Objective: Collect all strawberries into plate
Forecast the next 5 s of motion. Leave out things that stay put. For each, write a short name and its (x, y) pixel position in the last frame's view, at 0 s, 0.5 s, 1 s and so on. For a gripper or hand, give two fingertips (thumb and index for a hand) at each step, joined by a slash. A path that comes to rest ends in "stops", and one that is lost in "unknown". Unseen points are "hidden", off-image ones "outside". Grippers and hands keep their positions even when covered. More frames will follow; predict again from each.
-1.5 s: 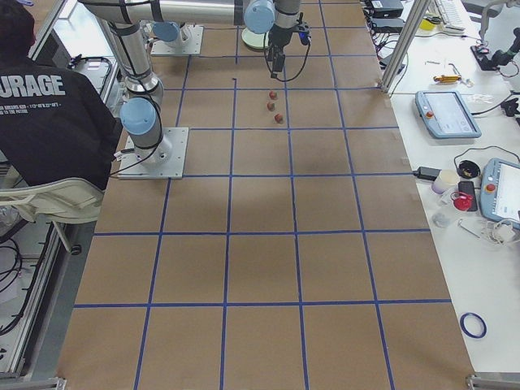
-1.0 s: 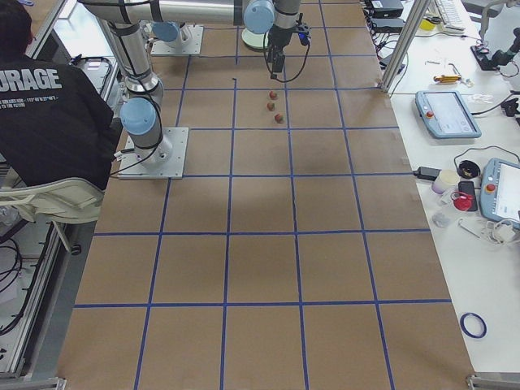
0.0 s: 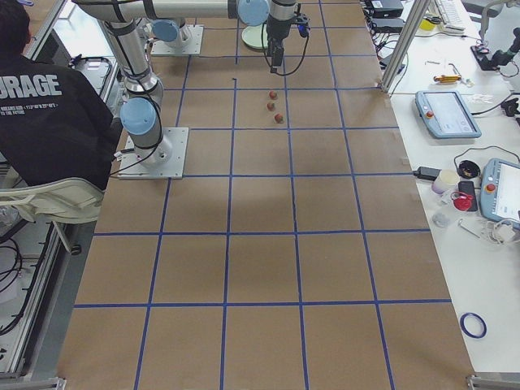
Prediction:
human hand: outside outside outside outside (64, 84)/(71, 83) (59, 89)/(67, 87) (54, 94)/(62, 91) (49, 98)/(58, 95) (49, 95)/(58, 92) (49, 92)/(58, 88) (48, 90)/(58, 87)
robot's right gripper: (270, 57)/(273, 73) (269, 60)/(272, 75) (269, 60)/(272, 76) (270, 65)/(273, 81) (274, 69)/(276, 84) (284, 79)/(284, 94) (287, 94)/(286, 108) (286, 102)/(281, 116) (281, 106)/(275, 119) (281, 110)/(276, 122) (280, 115)/(277, 124)

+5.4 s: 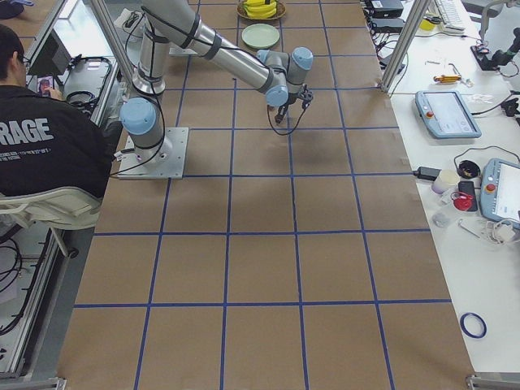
red strawberry: (279, 119) (288, 99) (291, 83) (280, 76) (274, 76) (270, 78) (267, 80) (267, 80) (267, 80) hidden hidden
robot's right gripper: (280, 117)/(278, 122) (295, 103)/(293, 108) (292, 77)/(291, 82) (280, 71)/(279, 76) (273, 73)/(273, 78) (270, 75)/(269, 81) (272, 65)/(272, 79) (284, 59)/(284, 74) (285, 75)/(289, 89) (277, 91)/(281, 105) (273, 96)/(273, 109)

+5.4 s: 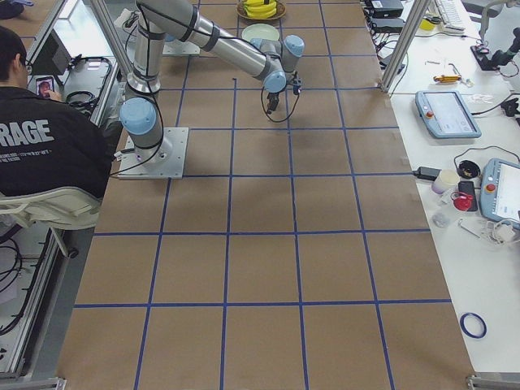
red strawberry: (271, 106) (271, 106) (273, 101) (280, 86) (285, 72) (274, 63) (269, 64) stops
robot's left gripper: outside/(267, 5) outside/(265, 7) outside/(265, 7) outside/(265, 6) outside/(267, 1) outside stops
robot's right gripper: (269, 99)/(268, 113) (267, 102)/(267, 114) (268, 107)/(268, 111) (283, 95)/(283, 99) (284, 69)/(284, 73) (273, 61)/(274, 65) (268, 63)/(269, 66) (264, 64)/(264, 68) (263, 63)/(264, 71) (268, 55)/(269, 67) (278, 56)/(278, 69)

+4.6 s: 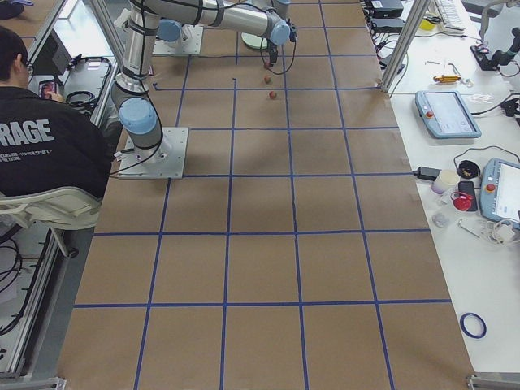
red strawberry: (273, 95) (273, 95) (273, 95) (273, 95) (273, 95) (273, 95) (273, 95) (277, 91) (283, 83) (279, 72) (275, 64)
robot's right gripper: (269, 53)/(271, 66) (279, 58)/(280, 71) (279, 75)/(279, 89) (279, 86)/(279, 100) (274, 91)/(273, 104) (273, 92)/(272, 105) (273, 94)/(272, 104) (273, 96)/(273, 101) (284, 83)/(283, 88) (283, 64)/(282, 69) (276, 64)/(275, 69)

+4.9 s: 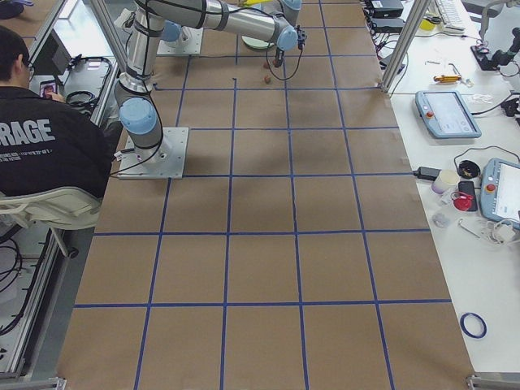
robot's left gripper: outside/(265, 0) outside/(264, 1) outside/(264, 1) outside/(264, 2) outside/(264, 2) outside/(264, 2) outside/(265, 2) outside/(268, 8) (270, 9)/(274, 19) (274, 30)/(278, 40) (273, 44)/(278, 52)
robot's right gripper: (277, 62)/(277, 67) (273, 66)/(273, 71) (272, 67)/(272, 72) (271, 67)/(271, 72) (271, 64)/(270, 73) (274, 57)/(273, 68) (277, 48)/(277, 62) (279, 49)/(279, 65) (280, 55)/(281, 70) (279, 58)/(280, 74) (278, 60)/(279, 76)

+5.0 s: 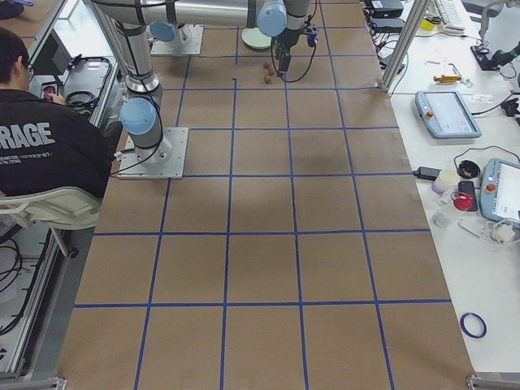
human hand: (50, 94)/(58, 94) (51, 95)/(59, 95) (51, 95)/(60, 95) (52, 94)/(61, 94) (51, 94)/(60, 93) (51, 93)/(61, 93) (54, 92)/(63, 91) (57, 86)/(65, 85) (61, 78)/(68, 77) (59, 71)/(66, 70) (54, 66)/(61, 64)
robot's left gripper: (273, 44)/(278, 52) (271, 55)/(276, 63) (270, 58)/(274, 66) (268, 59)/(273, 68) (265, 59)/(271, 67) (265, 58)/(271, 67) (263, 60)/(268, 68) (264, 62)/(266, 66) (271, 46)/(272, 50) (268, 26)/(268, 30) (260, 25)/(261, 31)

